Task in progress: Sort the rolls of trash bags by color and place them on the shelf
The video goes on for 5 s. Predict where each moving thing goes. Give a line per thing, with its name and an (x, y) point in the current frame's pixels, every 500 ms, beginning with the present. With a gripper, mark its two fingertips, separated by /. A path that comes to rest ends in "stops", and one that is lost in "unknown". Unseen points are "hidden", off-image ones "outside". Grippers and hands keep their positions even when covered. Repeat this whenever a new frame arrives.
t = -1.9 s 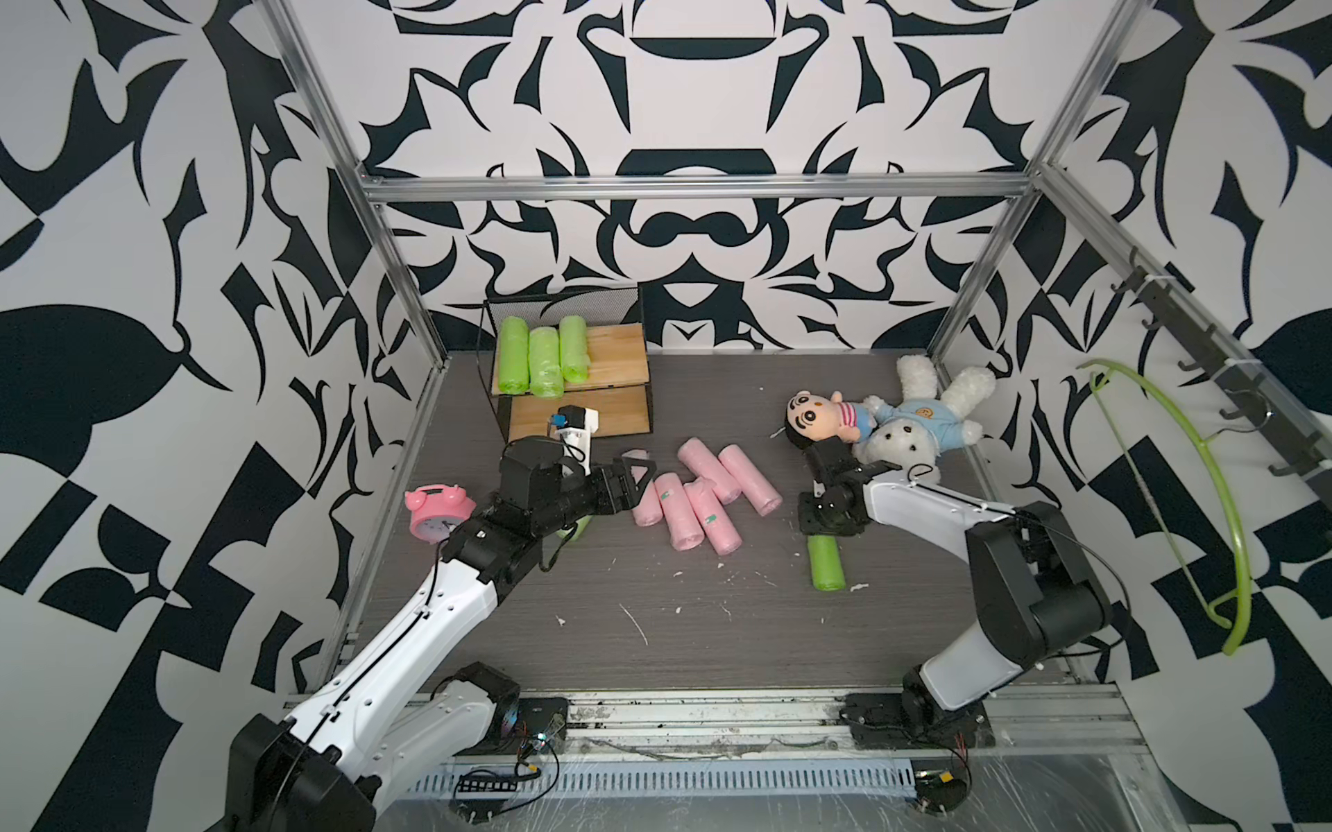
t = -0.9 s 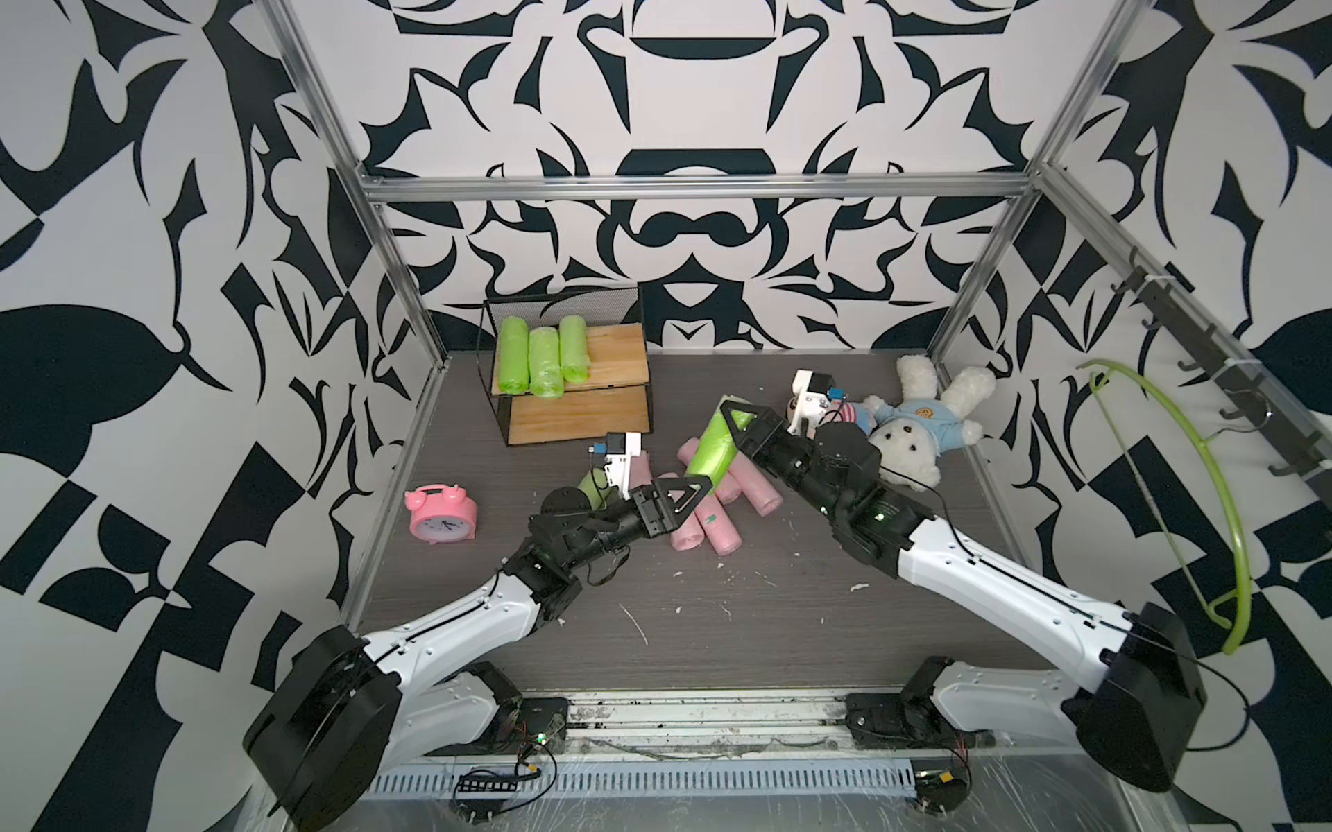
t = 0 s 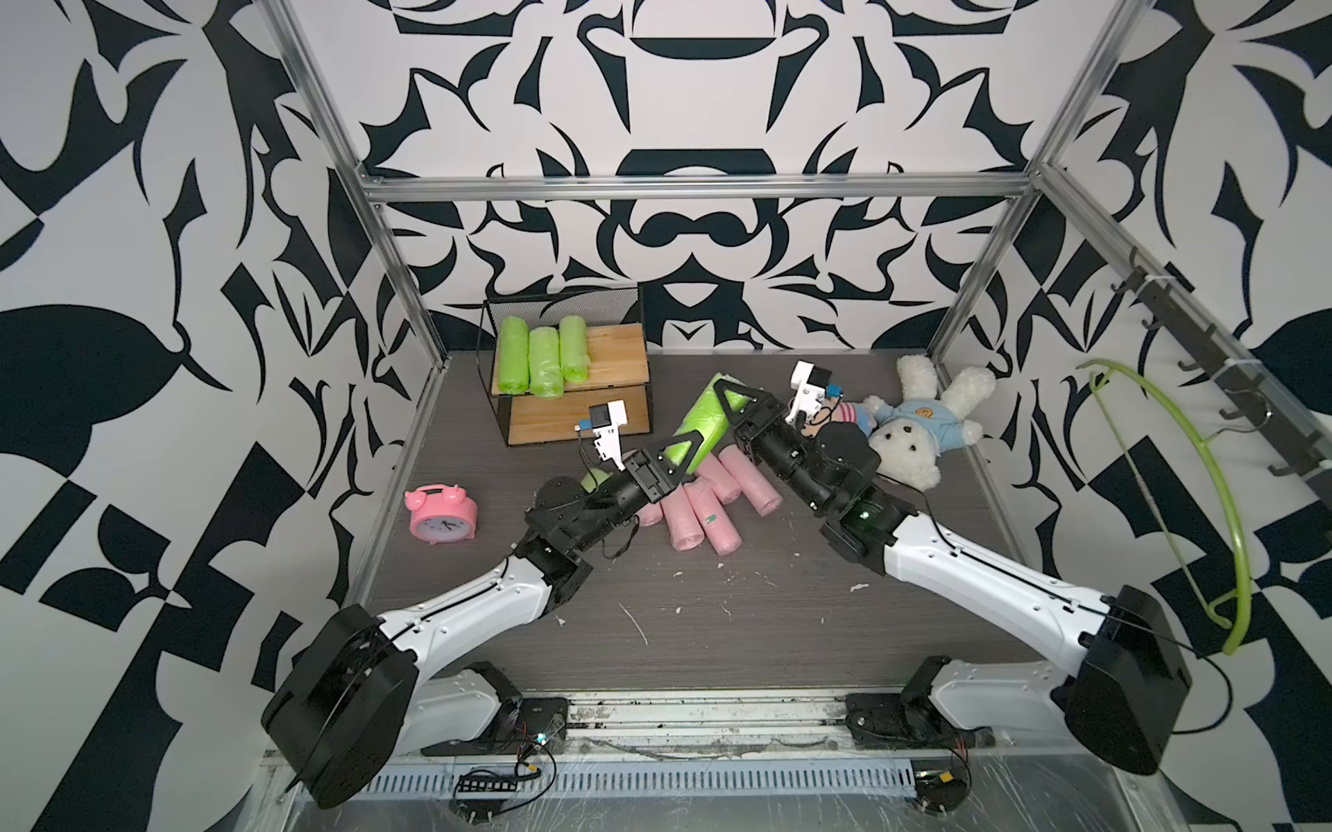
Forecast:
green trash bag roll: (706, 422) (671, 398) (619, 362) (607, 344) stops
left gripper: (697, 435)/(685, 470) (660, 413)/(661, 433) (605, 379)/(624, 384) (592, 354)/(623, 356) (598, 345)/(633, 348) (595, 343)/(632, 347) (591, 344)/(631, 348) (591, 351)/(630, 355) (591, 359)/(629, 363) (583, 412)/(617, 422) (573, 473)/(604, 489)
right gripper: (718, 385)/(730, 424) (715, 395)/(728, 435) (709, 409)/(724, 450) (708, 428)/(724, 471) (710, 435)/(727, 480) (710, 436)/(727, 480) (706, 437)/(724, 481) (712, 447)/(727, 490) (717, 456)/(730, 498) (715, 477)/(730, 516) (711, 500)/(730, 536)

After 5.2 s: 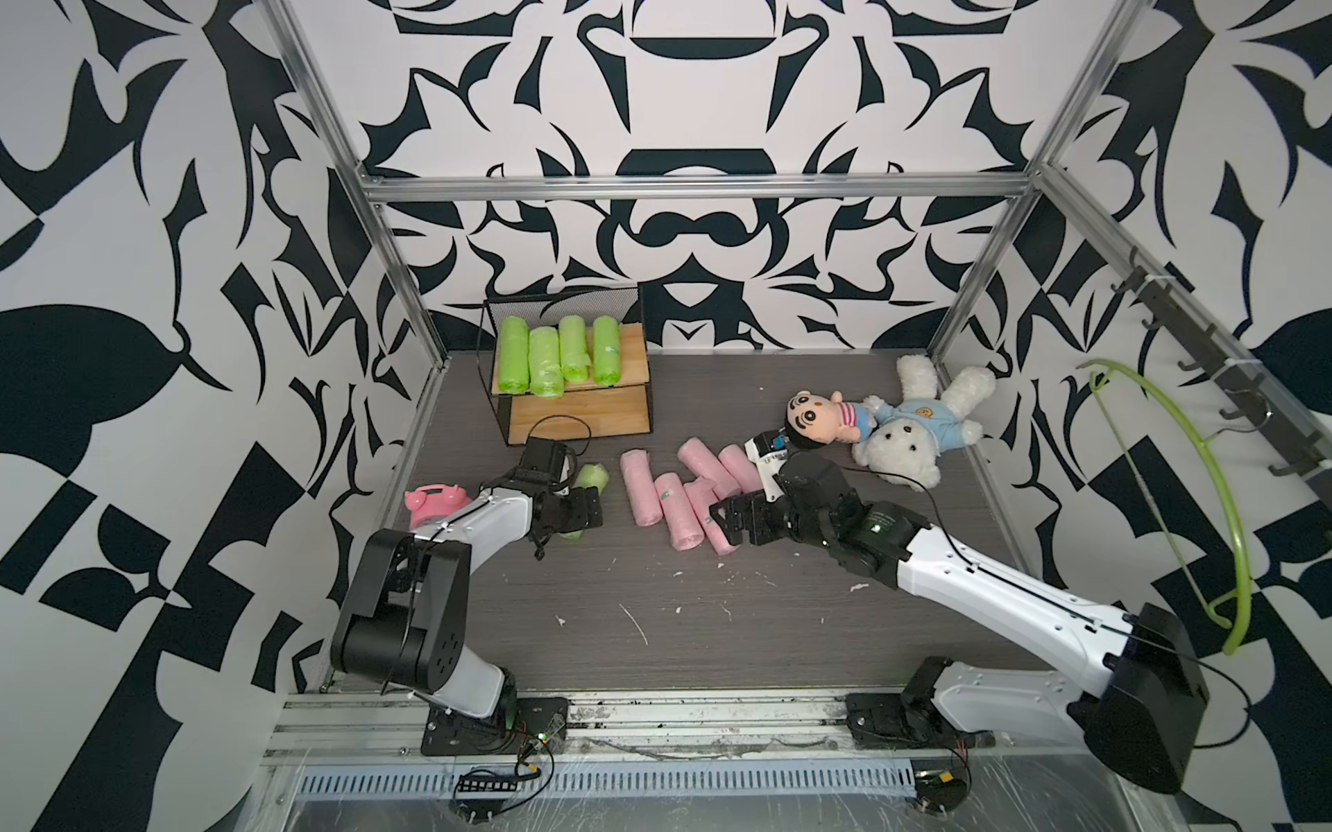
green trash bag roll: (583, 501) (588, 504) (589, 506) (590, 495) (597, 438) (615, 349) (628, 340) (631, 345) stops
left gripper: (570, 493)/(599, 512) (574, 497)/(606, 512) (575, 500)/(605, 511) (578, 496)/(605, 504) (584, 450)/(612, 456) (602, 360)/(632, 366) (615, 343)/(644, 347) (618, 341)/(647, 345) (617, 341)/(648, 345) (614, 341)/(648, 345) (604, 344)/(641, 349)
right gripper: (710, 508)/(730, 543) (708, 514)/(728, 549) (704, 521)/(722, 557) (704, 515)/(719, 553) (704, 483)/(720, 520) (723, 463)/(739, 503) (728, 467)/(747, 508) (726, 469)/(745, 509) (725, 471)/(745, 512) (718, 466)/(737, 504) (689, 435)/(707, 470)

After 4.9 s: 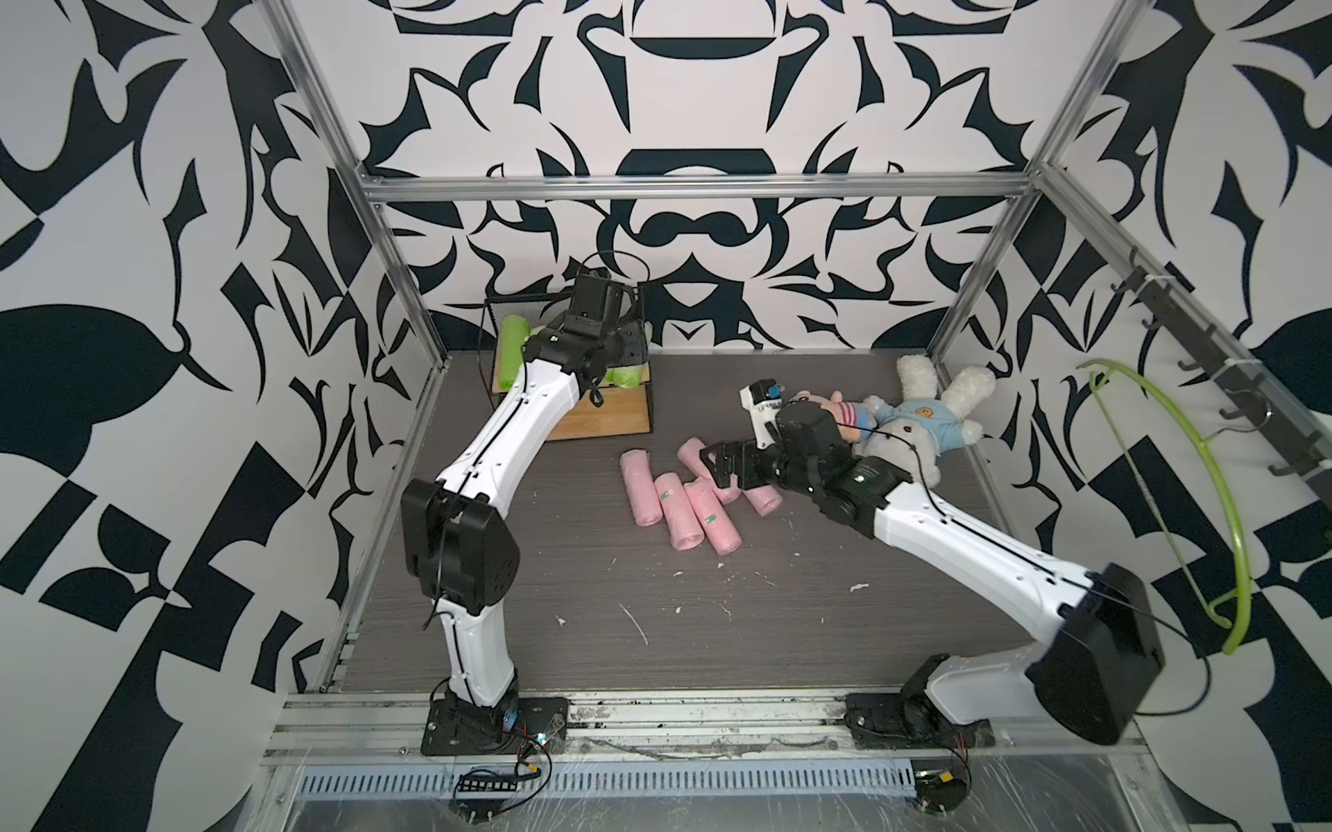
left gripper: (608, 339)/(645, 343) (591, 364)/(626, 370) (581, 387)/(612, 395) (583, 393)/(611, 406) (595, 410)/(613, 433) (612, 449)/(630, 477) (626, 478)/(651, 501) (628, 486)/(656, 500) (624, 488)/(655, 496) (619, 486)/(649, 494) (614, 483)/(643, 492)
right gripper: (699, 451)/(718, 487) (647, 370)/(664, 404) (629, 345)/(643, 376) (624, 333)/(638, 364) (642, 322)/(654, 352) (680, 350)/(696, 381) (700, 457)/(722, 486) (707, 498)/(730, 527) (707, 502)/(729, 531) (710, 509)/(732, 538) (713, 515)/(734, 544)

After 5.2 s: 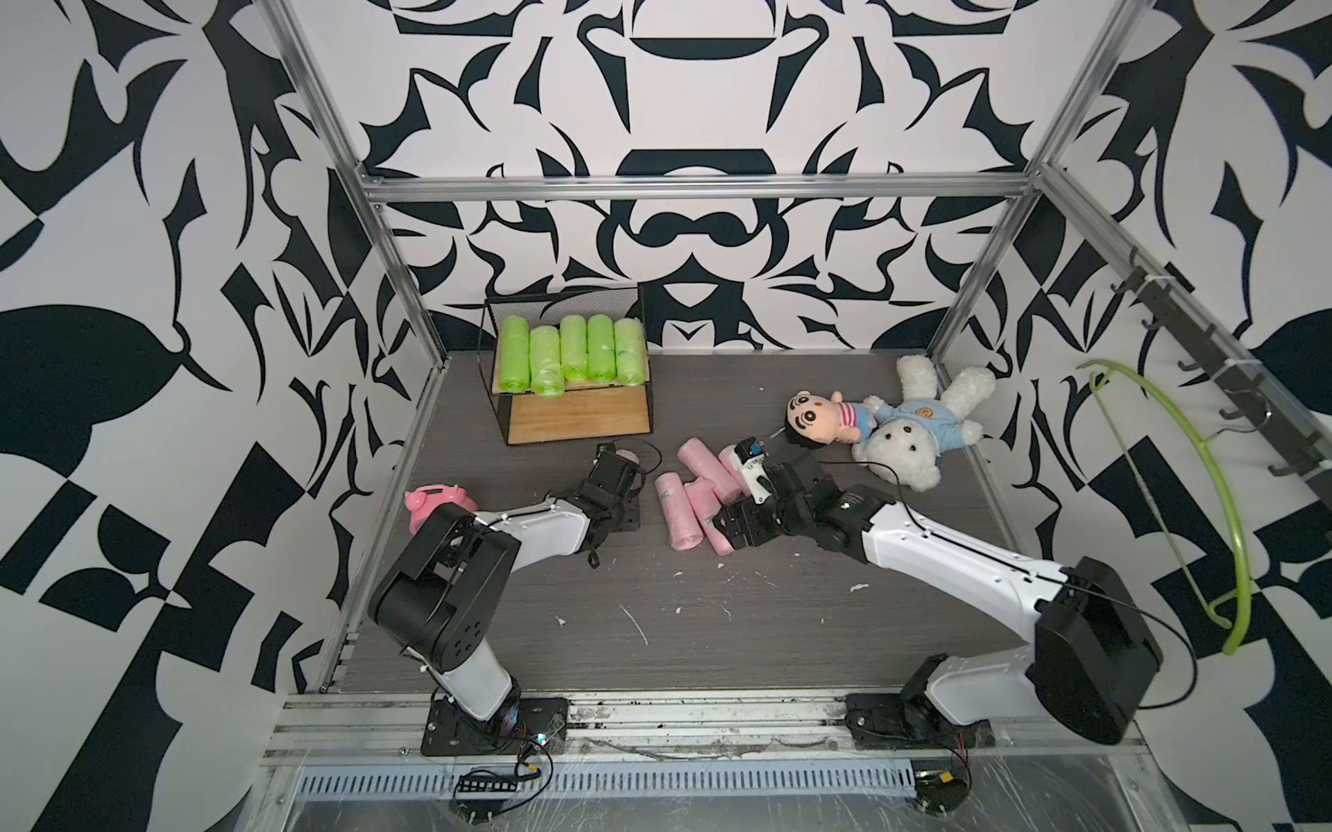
pink trash bag roll: (624, 485) hidden hidden hidden hidden hidden hidden (522, 420) stops
left gripper: (612, 483)/(641, 491) (584, 471)/(614, 479) (555, 460)/(586, 466) (534, 442)/(566, 447) (518, 422)/(549, 426) (515, 418)/(550, 422) (510, 418)/(552, 422) (516, 438)/(559, 457) (518, 442)/(561, 467) (508, 427)/(548, 449) (508, 426)/(548, 447)
right gripper: (714, 518)/(735, 547) (711, 513)/(733, 542) (708, 508)/(731, 538) (702, 506)/(725, 535) (694, 503)/(717, 532) (689, 507)/(713, 536) (685, 512)/(710, 541) (683, 512)/(708, 541) (683, 512)/(707, 541) stops

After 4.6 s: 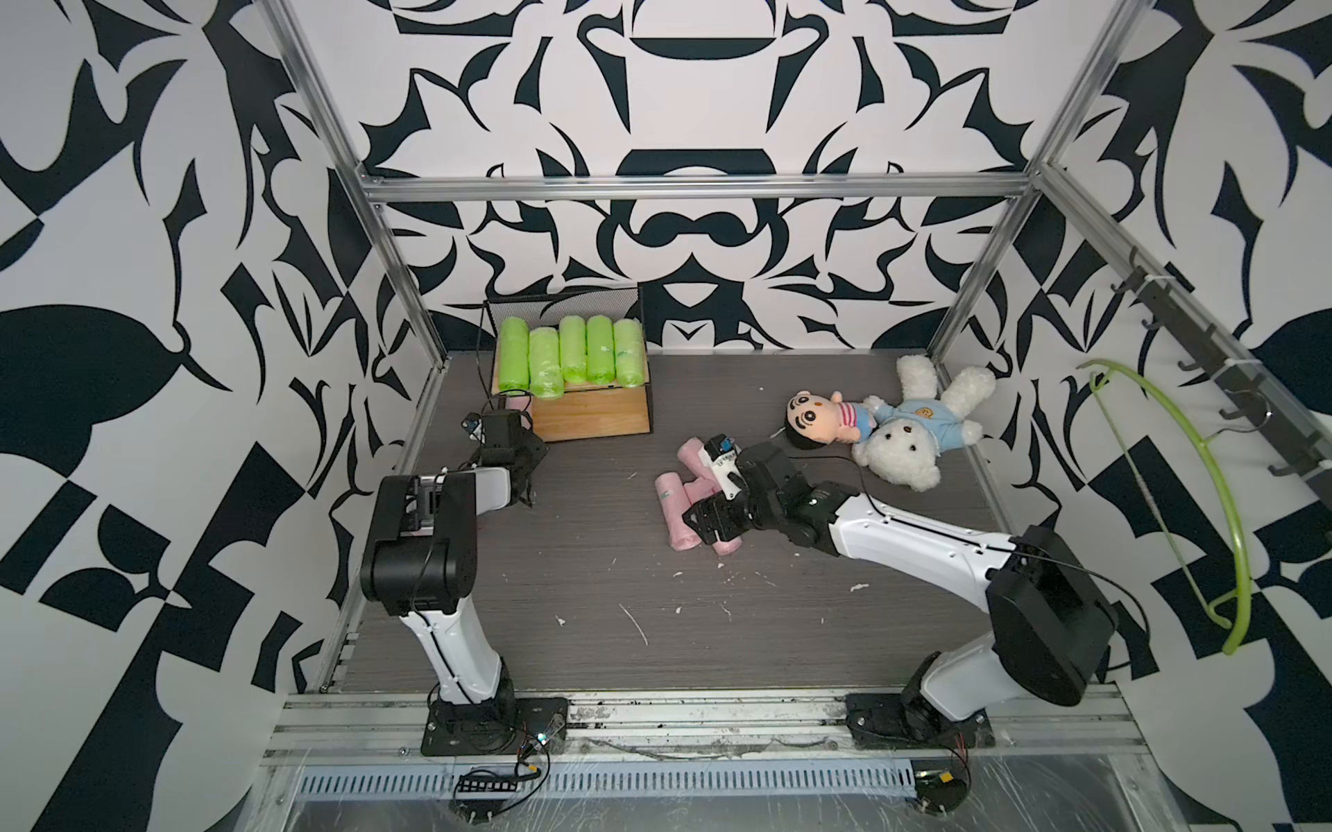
pink trash bag roll: (679, 510) (679, 510) (679, 510) (674, 510) (667, 500) (661, 471) (657, 438) (646, 434) (645, 436) (622, 458) (574, 474)
left gripper: (506, 424)/(545, 445) (509, 426)/(548, 447) (512, 428)/(551, 449) (534, 454)/(562, 474) (553, 468)/(577, 484) (595, 474)/(602, 493) (644, 463)/(629, 497) (645, 445)/(631, 478) (644, 447)/(629, 478) (626, 464)/(612, 491) (562, 483)/(593, 489)
right gripper: (683, 514)/(706, 543) (674, 512)/(694, 542) (664, 510)/(683, 541) (648, 498)/(674, 510) (639, 488)/(671, 488) (642, 450)/(670, 467) (645, 408)/(670, 444) (637, 401)/(660, 441) (643, 396)/(664, 438) (681, 389)/(693, 431) (712, 406)/(722, 449)

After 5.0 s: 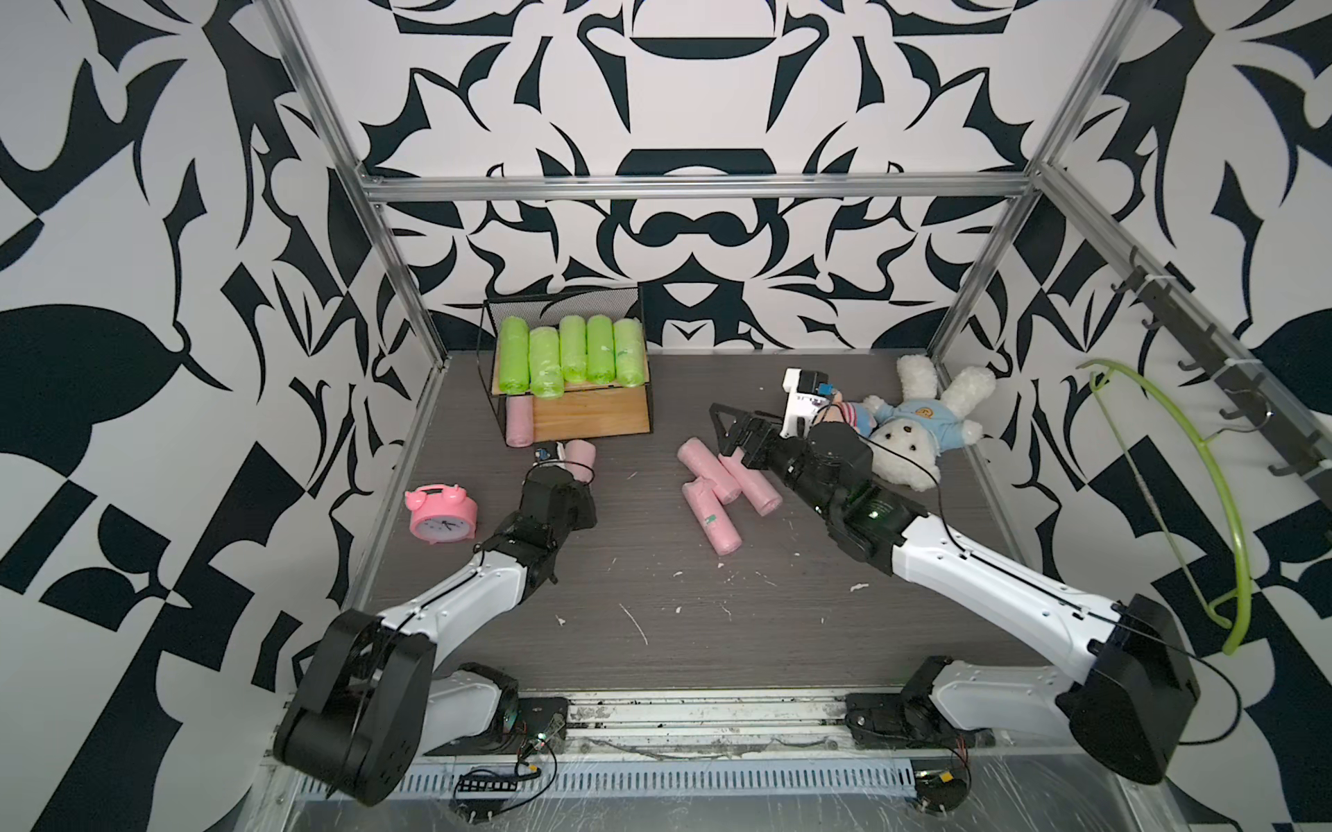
pink trash bag roll: (574, 474) (557, 446) (548, 429) (547, 420) (546, 417) stops
left gripper: (562, 483)/(593, 489) (545, 454)/(578, 459) (536, 436)/(568, 440) (535, 424)/(566, 428) (532, 424)/(569, 432) (531, 437)/(572, 451) (535, 449)/(574, 469) (533, 448)/(571, 470) (529, 436)/(564, 456) (530, 426)/(563, 444) (532, 425)/(565, 443)
right gripper: (712, 406)/(722, 449) (709, 417)/(722, 462) (704, 423)/(721, 469) (700, 428)/(717, 472) (698, 430)/(714, 474) (696, 432)/(714, 476) (695, 434)/(712, 478) (695, 436)/(713, 480) (699, 446)/(716, 488) (701, 455)/(719, 497) (701, 473)/(718, 512)

